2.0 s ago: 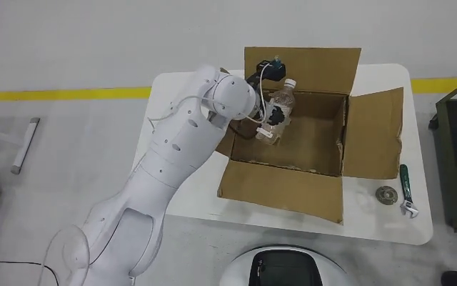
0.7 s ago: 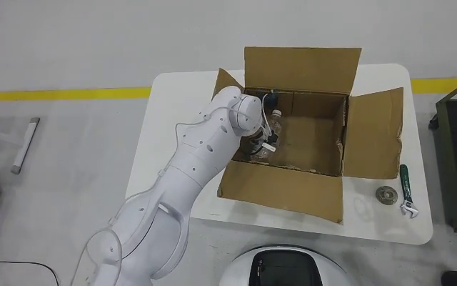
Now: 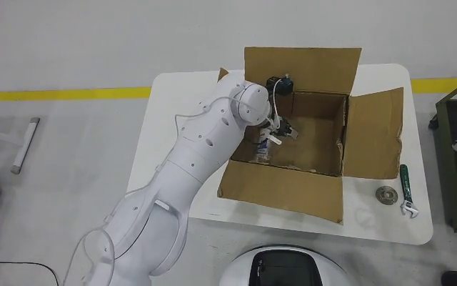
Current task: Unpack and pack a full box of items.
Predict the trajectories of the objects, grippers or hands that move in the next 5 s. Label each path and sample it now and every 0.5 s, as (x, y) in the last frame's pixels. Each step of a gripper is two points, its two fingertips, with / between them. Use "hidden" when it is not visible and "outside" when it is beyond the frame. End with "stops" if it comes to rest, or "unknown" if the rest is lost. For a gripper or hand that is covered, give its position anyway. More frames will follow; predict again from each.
round metal flange: (386, 195) (386, 195) (386, 195) (386, 195) (386, 195) (386, 195) (390, 189) (407, 160) (425, 130) (419, 105) (323, 127)
robot's left gripper: (260, 121)/(298, 138) (270, 104)/(309, 135) (225, 81)/(273, 108) (219, 86)/(267, 110) (213, 81)/(262, 104) (213, 84)/(262, 107) (216, 84)/(265, 107) (217, 86)/(266, 108) (214, 84)/(263, 105) (194, 76)/(246, 92) (176, 77)/(229, 88)
robot's right gripper: (452, 145)/outside (440, 181)/outside (398, 198)/(456, 181) (370, 199)/(407, 183) (379, 197)/(397, 190) (383, 197)/(404, 189) (379, 199)/(399, 191) (385, 195)/(391, 193) (433, 147)/(441, 146) (417, 107)/(425, 103) (320, 129)/(325, 124)

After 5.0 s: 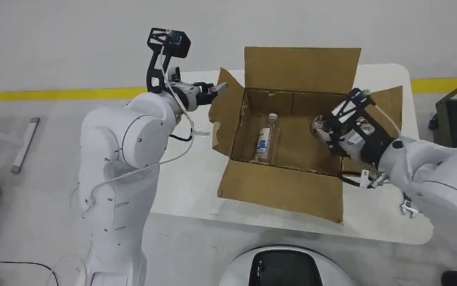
round metal flange: (323, 127) (292, 136) (287, 140) stops
green-handled adjustable wrench: (407, 192) (407, 192) (407, 192) (407, 192) (407, 192) (407, 192) (407, 192) (407, 192) (412, 185) (425, 167) (439, 149)
robot's right gripper: (320, 129)/(325, 124) (290, 130)/(295, 127) (283, 139)/(288, 137) (275, 144)/(293, 134) (317, 102)/(342, 91) (445, 142)/outside (412, 185)/(437, 180) (397, 185)/(420, 181) (399, 187)/(416, 184) (402, 188)/(405, 187) (421, 156)/(422, 156)

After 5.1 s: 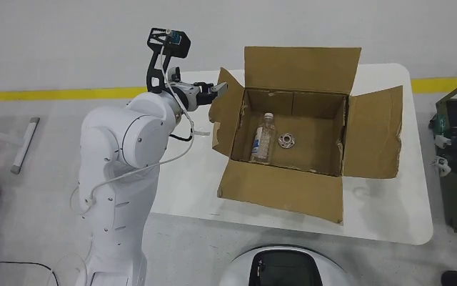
green-handled adjustable wrench: (441, 146) (414, 117) (322, 123) (313, 135) (302, 142) stops
robot's left gripper: (176, 77)/(229, 88) (176, 77)/(229, 88) (176, 77)/(229, 88) (176, 77)/(229, 88) (176, 77)/(229, 88) (176, 77)/(229, 88) (176, 77)/(229, 88) (176, 77)/(229, 88) (166, 82)/(215, 91) (190, 96)/(191, 96) (218, 105)/(218, 105)
robot's right gripper: (439, 138)/(441, 138) (412, 92)/(413, 91) (321, 119)/(322, 119) (314, 132)/(315, 132) (292, 138)/(322, 135) (352, 80)/(378, 84) (423, 141)/(424, 141) (335, 137)/(335, 137) (311, 141)/(311, 141) (376, 105)/(376, 105) (373, 86)/(373, 86)

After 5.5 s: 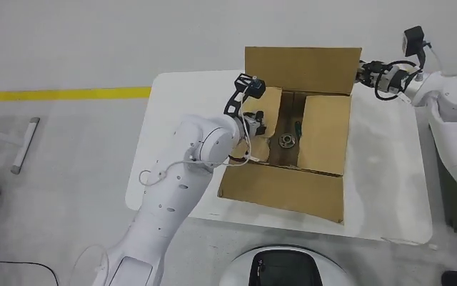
cardboard box: (291, 132) (291, 134) (288, 149) (289, 149) (291, 149) (303, 129) stops
robot's left gripper: (262, 121)/(263, 121) (264, 124)/(276, 131) (220, 111)/(264, 133) (172, 157)/(212, 176) (198, 173)/(234, 200) (214, 138)/(253, 165) (221, 116)/(260, 140) (223, 115)/(261, 138) (215, 113)/(255, 134) (187, 132)/(229, 146) (181, 131)/(220, 151)
robot's right gripper: (348, 68)/(348, 68) (342, 62)/(342, 63) (336, 82)/(336, 82) (322, 111)/(322, 111) (318, 110)/(318, 110) (329, 99)/(329, 99) (339, 87)/(339, 87) (319, 102)/(319, 102) (304, 114)/(304, 113) stops

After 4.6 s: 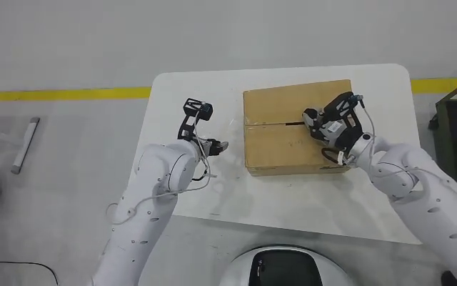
clear tape strip: (232, 129) (232, 129) (231, 124) (230, 120) (238, 115) (254, 112) (273, 110) (290, 108) (290, 102) (271, 102) (258, 105)
robot's left gripper: (187, 133)/(229, 147) (181, 127)/(218, 150) (193, 121)/(229, 143) (182, 105)/(222, 121) (192, 89)/(236, 108) (218, 83)/(260, 111) (242, 76)/(281, 109) (267, 75)/(302, 112) (275, 52)/(317, 93) (224, 69)/(273, 98) (201, 80)/(250, 104)
robot's right gripper: (302, 115)/(302, 114) (303, 115)/(304, 115) (303, 114)/(303, 113) (300, 115)/(300, 115) (301, 113)/(302, 113) (307, 106)/(307, 106) (355, 83)/(356, 83) (402, 85)/(402, 85) (402, 81)/(402, 81) (352, 106)/(368, 87) (326, 73)/(350, 61)

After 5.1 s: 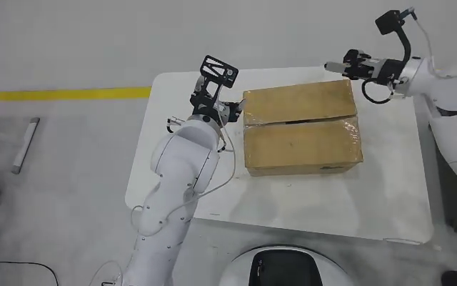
clear tape strip: (256, 106) (254, 106) (266, 102) (284, 104) (290, 110) (297, 115) (299, 119) (301, 122) stops
robot's left gripper: (198, 81)/(247, 105) (192, 79)/(241, 101) (194, 79)/(243, 102) (203, 78)/(251, 103) (212, 78)/(259, 105) (214, 78)/(260, 106) (219, 82)/(261, 109) (251, 97)/(252, 98) (253, 98)/(254, 98) (255, 100)/(255, 100) (258, 102)/(258, 103)
robot's right gripper: (325, 68)/(346, 61) (307, 86)/(319, 71) (310, 79)/(310, 79) (322, 88)/(322, 88) (335, 107)/(336, 107) (342, 103)/(342, 103) (340, 114)/(340, 114) (345, 124)/(345, 123) (347, 115)/(347, 115) (349, 115)/(349, 115) (344, 108)/(344, 107)

